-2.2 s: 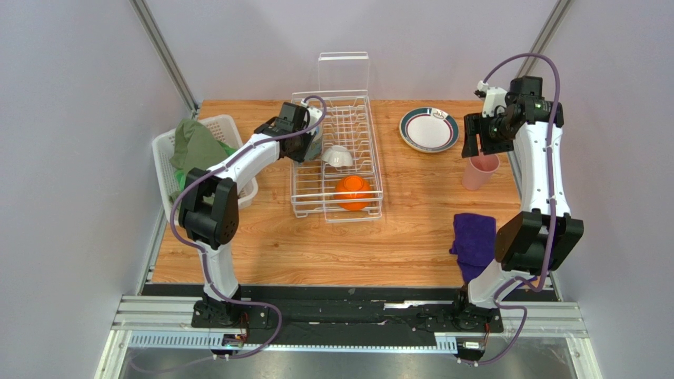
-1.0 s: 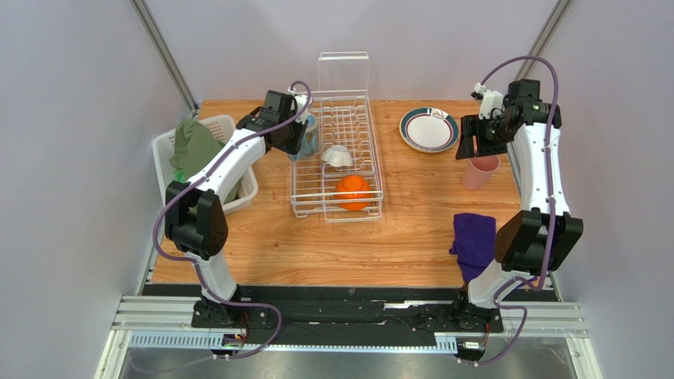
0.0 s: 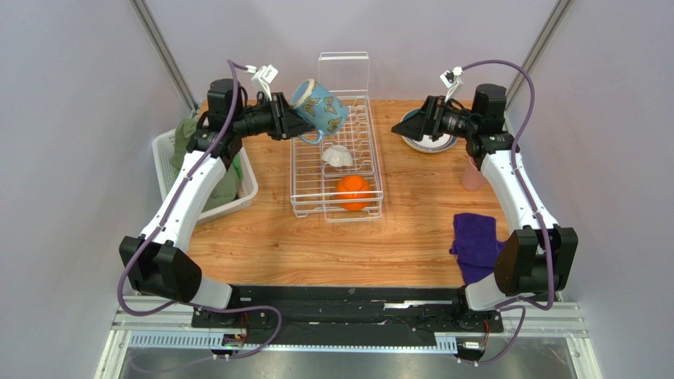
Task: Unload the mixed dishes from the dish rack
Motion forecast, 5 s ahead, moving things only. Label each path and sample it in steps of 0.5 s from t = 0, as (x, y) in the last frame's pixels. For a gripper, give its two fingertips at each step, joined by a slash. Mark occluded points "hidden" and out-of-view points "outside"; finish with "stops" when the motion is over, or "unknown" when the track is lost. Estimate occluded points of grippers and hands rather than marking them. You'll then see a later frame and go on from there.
blue patterned mug: (321, 108) (325, 105) (325, 102) (324, 103) (324, 105) (325, 105) (340, 97) (400, 101) (422, 129) (440, 160) (440, 163)
robot's left gripper: (311, 126)/(314, 126) (320, 123)/(321, 122) (321, 121)/(321, 120) (321, 123)/(322, 122) (324, 125)/(324, 123) (324, 126)/(324, 124) (320, 126)/(322, 123) (314, 131)/(322, 133) (307, 142)/(319, 147) (302, 150)/(316, 156) (301, 154)/(315, 160)
robot's right gripper: (393, 128)/(405, 125) (371, 120)/(380, 116) (357, 115)/(365, 113) (341, 110)/(348, 107) (334, 108)/(334, 107) (335, 107)/(336, 107) (351, 100)/(352, 100) (413, 104)/(414, 105) (450, 142)/(452, 142) (457, 162)/(459, 161) (453, 161)/(454, 161)

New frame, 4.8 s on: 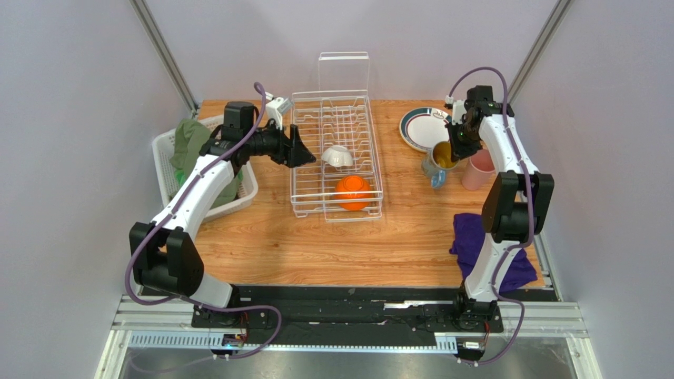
robot's left gripper: (302, 152)/(315, 159) (301, 155)/(315, 162) (301, 155)/(315, 161) (301, 155)/(314, 162) (301, 156)/(314, 163) (301, 153)/(315, 160) (322, 147)/(339, 159) (342, 167)/(358, 182) (344, 175)/(359, 191) (348, 178)/(360, 191) (350, 178)/(361, 189)
robot's right gripper: (454, 160)/(456, 159) (453, 162)/(455, 161) (452, 161)/(454, 161) (450, 159)/(457, 157) (450, 159)/(459, 156) (450, 150)/(463, 147) (442, 144)/(467, 139) (436, 151)/(463, 146) (434, 158)/(461, 153) stops

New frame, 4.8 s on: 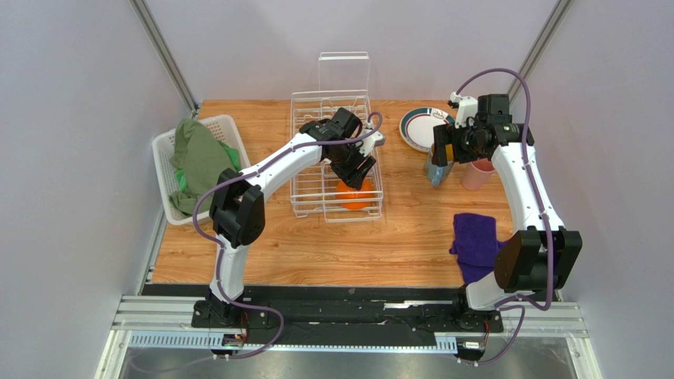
robot's left gripper: (350, 177)/(361, 189) (350, 178)/(360, 189) (347, 173)/(357, 185) (352, 164)/(352, 164) (346, 162)/(355, 172) (346, 170)/(362, 188) (347, 171)/(363, 190) (347, 171)/(363, 190) (345, 169)/(362, 187) (329, 167)/(347, 176) (334, 178)/(352, 184)
robot's right gripper: (433, 162)/(460, 156) (434, 162)/(460, 156) (433, 162)/(459, 156) (420, 163)/(443, 160) (415, 162)/(437, 160) (416, 163)/(438, 160) (417, 163)/(439, 161) (417, 167)/(439, 164) stops

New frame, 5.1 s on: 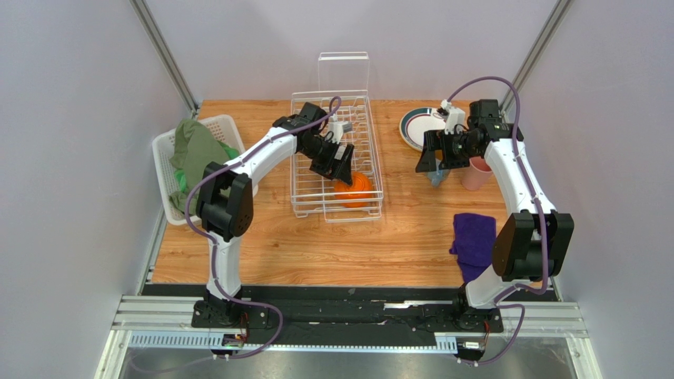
orange bowl with white interior: (354, 189) (354, 189) (354, 189) (357, 191) (357, 191) (357, 191) (357, 191) (368, 189) stops
robot's left gripper: (334, 179)/(352, 184) (335, 178)/(354, 182) (335, 178)/(355, 182) (341, 182)/(361, 185) (341, 183)/(360, 187) (340, 184)/(361, 188) (341, 185)/(361, 189) (350, 189)/(370, 193) stops

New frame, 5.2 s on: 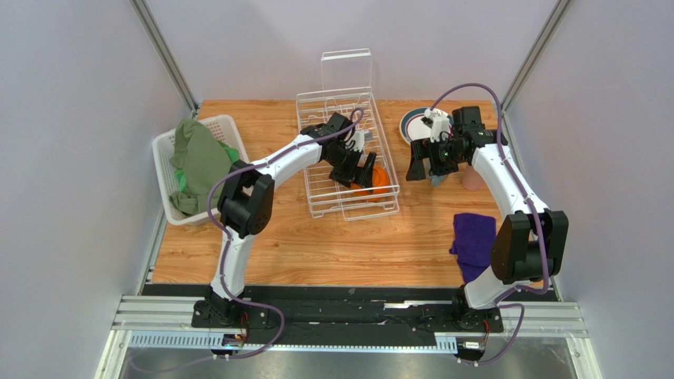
robot's left gripper: (352, 187)/(373, 192) (352, 185)/(372, 190) (353, 183)/(373, 188) (353, 182)/(373, 187) (354, 183)/(373, 187) (358, 181)/(376, 186) (361, 180)/(378, 183) (361, 179)/(378, 181) (362, 177)/(379, 178) (364, 175)/(377, 176) (361, 175)/(374, 178)
robot's right gripper: (407, 179)/(429, 173) (399, 175)/(421, 169) (392, 173)/(413, 167) (389, 174)/(409, 167) (389, 173)/(407, 166) (389, 175)/(406, 168) stops

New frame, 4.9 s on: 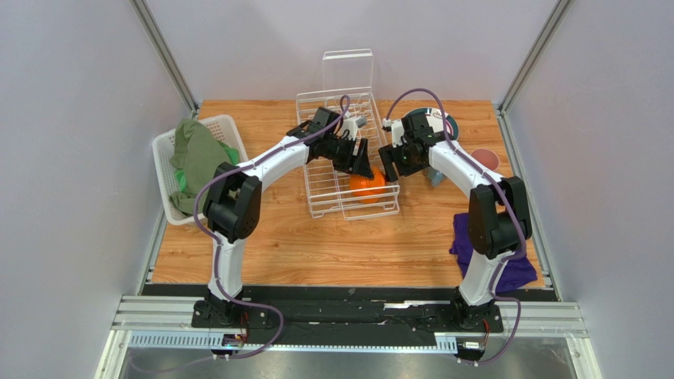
orange bowl with white interior: (368, 185) (364, 169) (359, 153) hidden (368, 145) (379, 147) (383, 143) (387, 146) (395, 145) (416, 161) (431, 194)
robot's left gripper: (361, 175)/(374, 178) (359, 158)/(371, 165) (352, 135)/(365, 153) (359, 148)/(364, 171) (373, 144)/(372, 162) (385, 150)/(382, 164) (388, 150)/(385, 161) (391, 153)/(386, 164) (378, 146)/(377, 161) (350, 132)/(360, 155) (323, 124)/(340, 150)
robot's right gripper: (387, 180)/(405, 172) (389, 165)/(413, 155) (398, 138)/(423, 130) (397, 129)/(417, 123) (395, 136)/(415, 132) (396, 138)/(415, 133) (392, 143)/(406, 139) (395, 143)/(396, 143) (405, 137)/(406, 137) (429, 155)/(431, 155) (445, 191)/(447, 191)

